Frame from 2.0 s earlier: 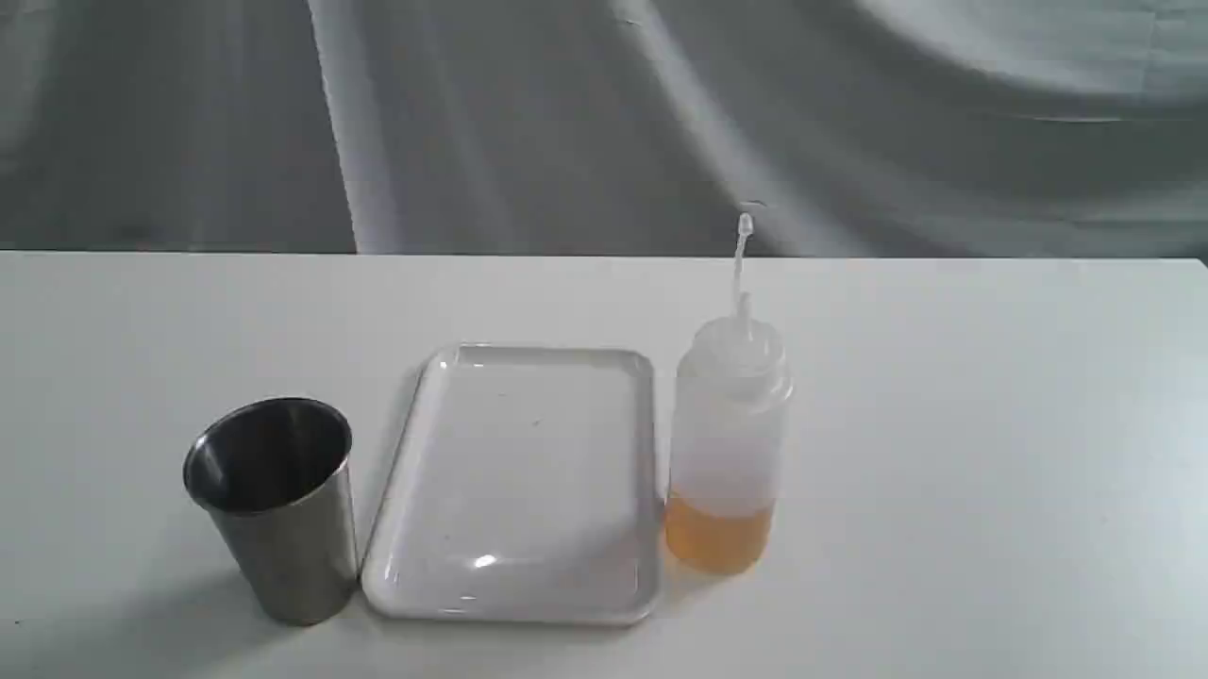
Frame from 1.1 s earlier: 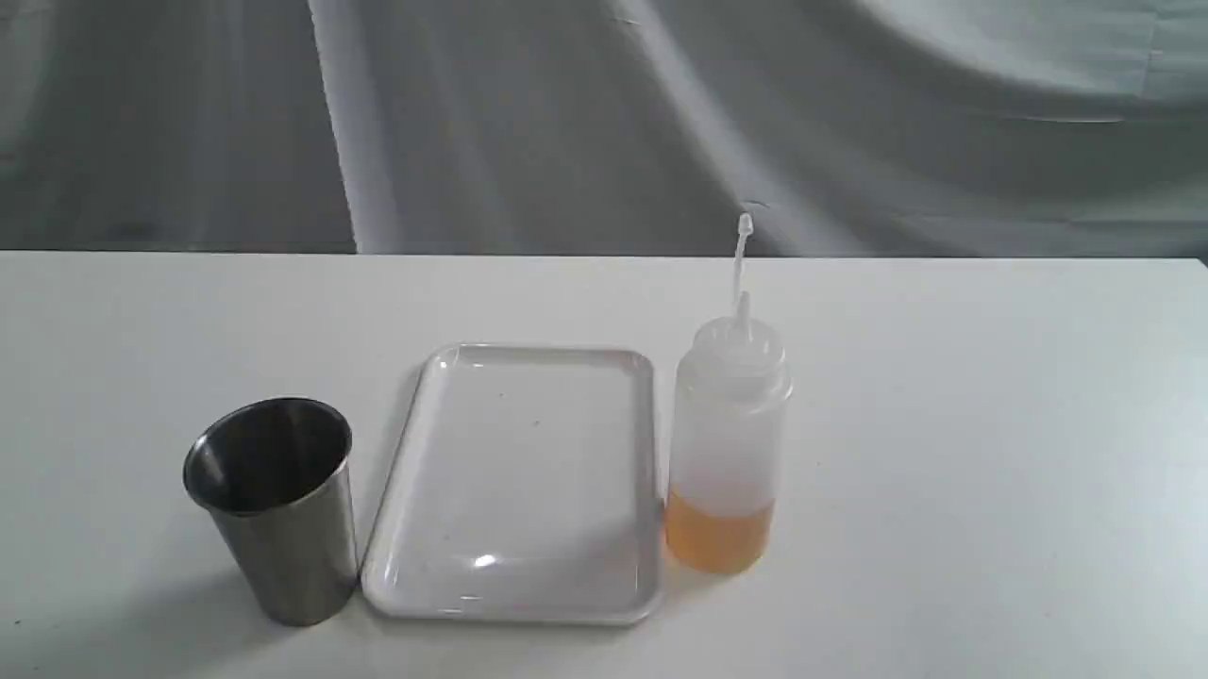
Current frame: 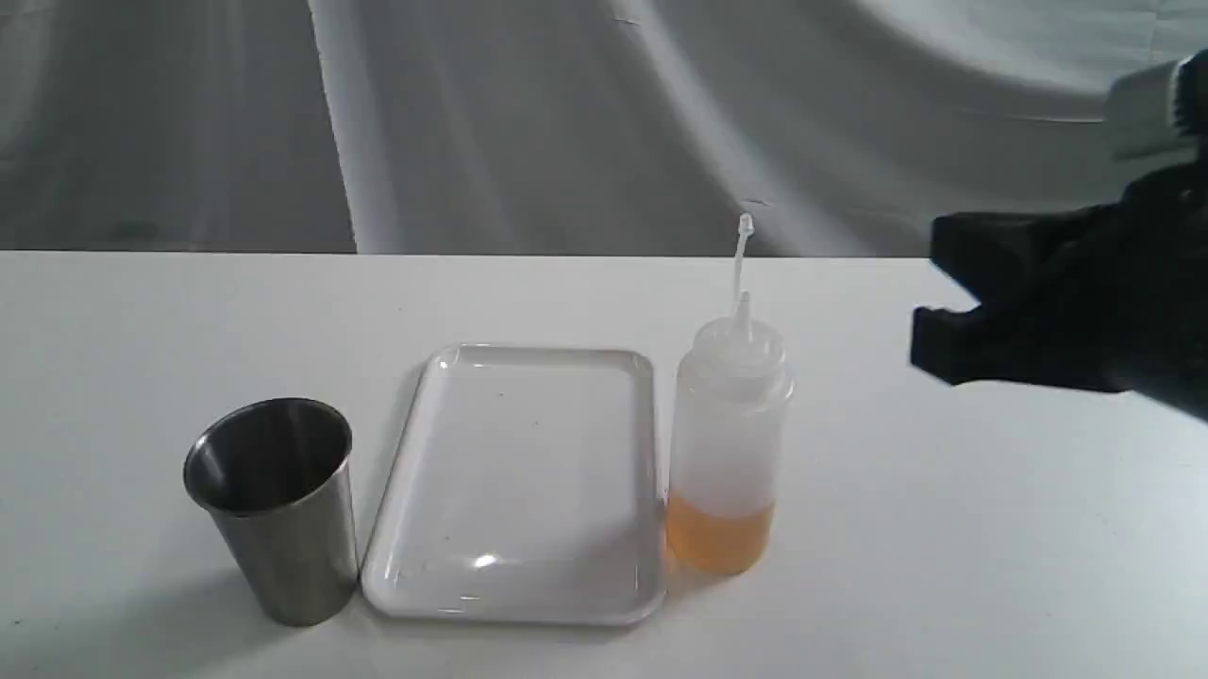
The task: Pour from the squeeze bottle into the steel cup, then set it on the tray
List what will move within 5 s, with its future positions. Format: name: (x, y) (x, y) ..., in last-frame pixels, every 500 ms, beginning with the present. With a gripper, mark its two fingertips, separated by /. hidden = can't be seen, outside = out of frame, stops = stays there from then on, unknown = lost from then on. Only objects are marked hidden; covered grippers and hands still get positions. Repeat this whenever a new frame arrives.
translucent squeeze bottle with amber liquid: (727, 439) (727, 439) (727, 439) (727, 439) (727, 439) (727, 439) (728, 439) (730, 436) (729, 433) (729, 430) (705, 410)
robot's right gripper: (972, 227)/(972, 227) (803, 467)/(803, 467) (774, 572)/(774, 572) (747, 585)/(816, 558) (720, 576)/(872, 539) (723, 585)/(873, 551) (674, 526)/(819, 499) (687, 446)/(825, 435) (663, 436)/(797, 425) (671, 433)/(770, 425) (625, 392)/(728, 361)

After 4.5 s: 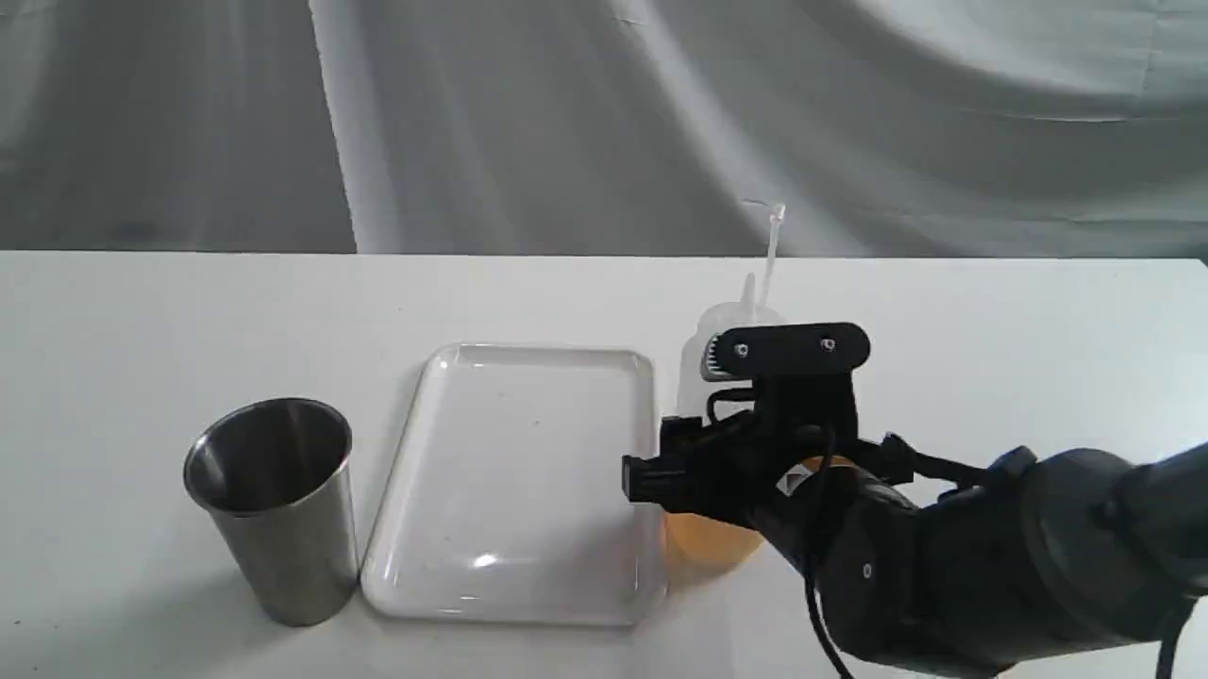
translucent squeeze bottle with amber liquid: (729, 430) (705, 410) (681, 391) (628, 358) (569, 322) (539, 309) (516, 301) (500, 301) (495, 313) (491, 324) (471, 273)
robot's right gripper: (671, 433)/(770, 425) (625, 392)/(728, 361) (605, 417)/(707, 365) (660, 281)/(769, 223) (550, 365)/(639, 277) (470, 399)/(548, 298) (501, 368)/(564, 266) (440, 383)/(492, 279) (479, 385)/(529, 282) (492, 370)/(510, 261) (480, 304)/(481, 195)

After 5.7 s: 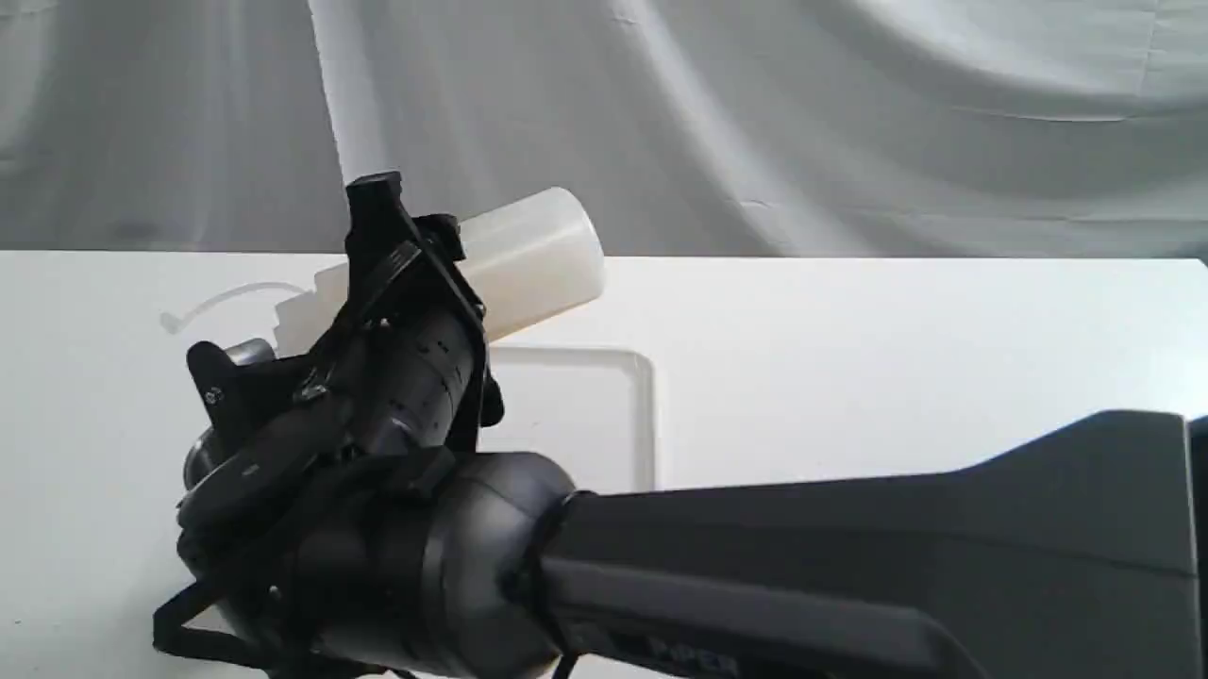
translucent squeeze bottle with amber liquid: (446, 281) (453, 275) (455, 261) (456, 247) (458, 236) (453, 237) (450, 224) (469, 169) (519, 132) (582, 130) (655, 149)
robot's right gripper: (469, 331)/(438, 224) (483, 323)/(436, 220) (488, 292)/(428, 194) (490, 280)/(416, 190) (488, 272)/(409, 184) (487, 267)/(405, 180) (456, 300)/(445, 190) (432, 203)/(511, 111) (455, 165)/(550, 78) (465, 194)/(575, 106) (581, 170)/(711, 118)

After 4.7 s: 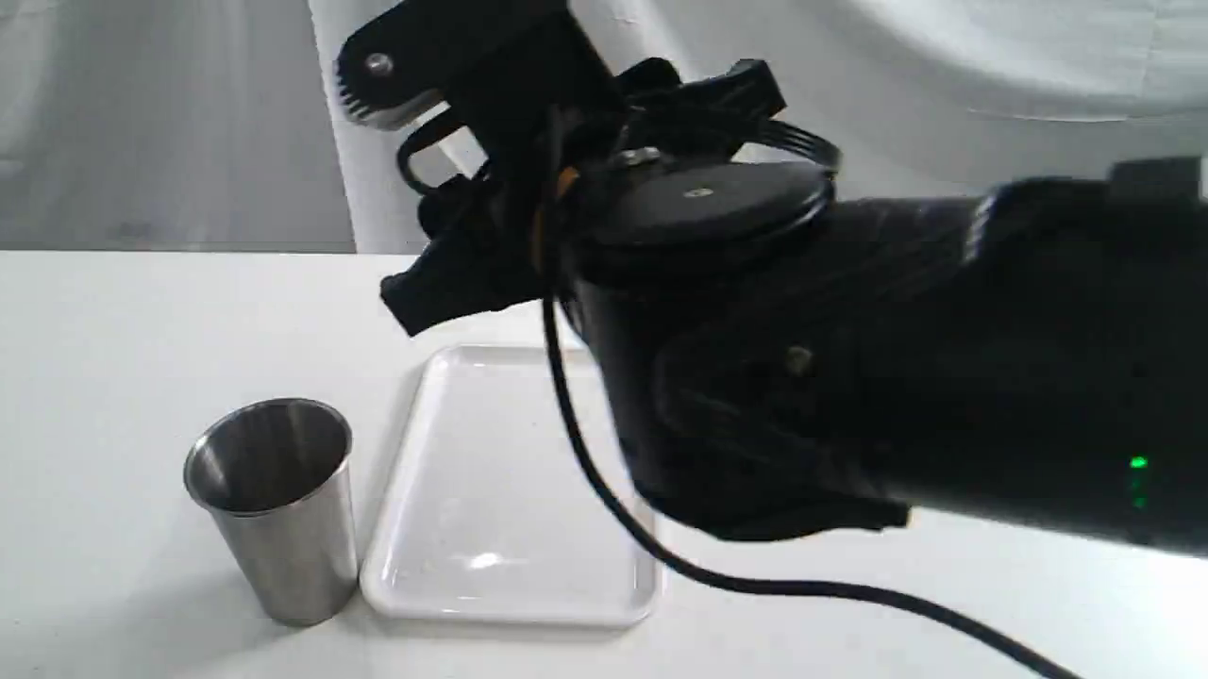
translucent squeeze bottle with amber liquid: (608, 136) (687, 158) (626, 179) (570, 237) (534, 303) (528, 347) (536, 372) (544, 379) (553, 387) stops
robot's right gripper: (485, 192)/(606, 117) (606, 179)/(736, 142) (542, 207)/(662, 181) (514, 229)/(617, 202) (476, 340)/(566, 310) (477, 378)/(561, 342) (486, 398)/(566, 355) (495, 403)/(575, 363) (504, 410)/(585, 373) (506, 416)/(586, 376) (488, 422)/(608, 359)

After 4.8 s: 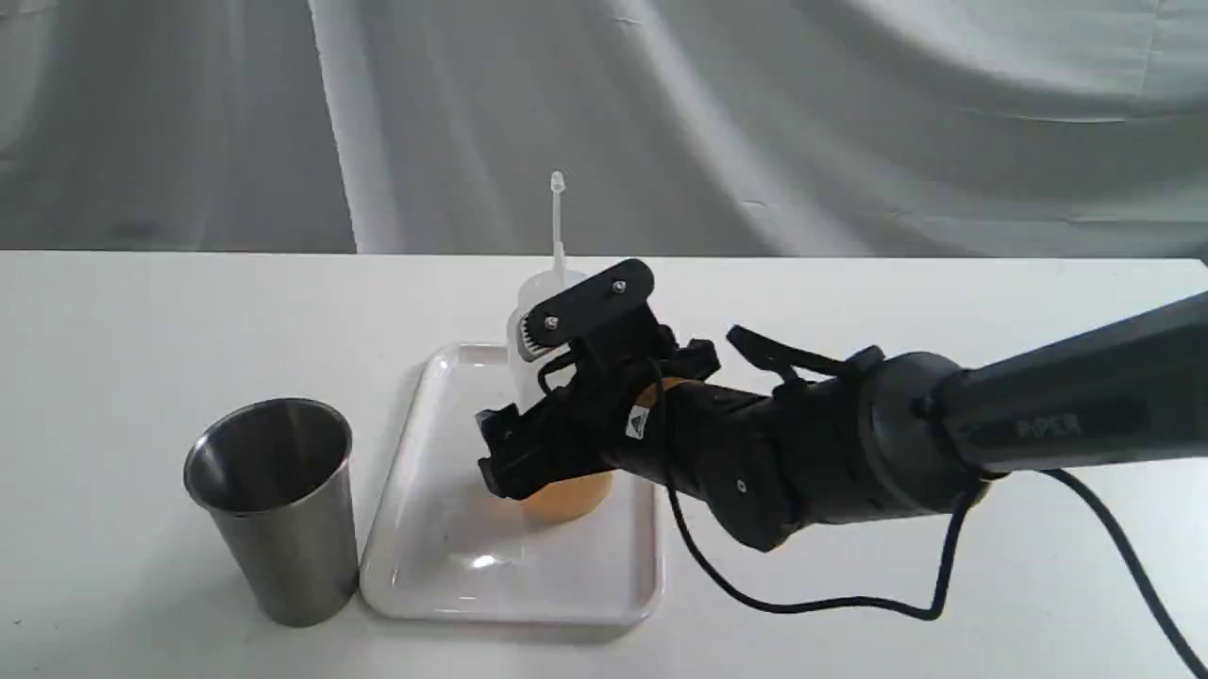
robot's right gripper: (491, 428)/(601, 367) (477, 336)/(607, 276) (525, 229)/(671, 167) (778, 276)/(781, 275) (811, 273)/(811, 273) (881, 192)/(881, 192) outside outside outside outside outside

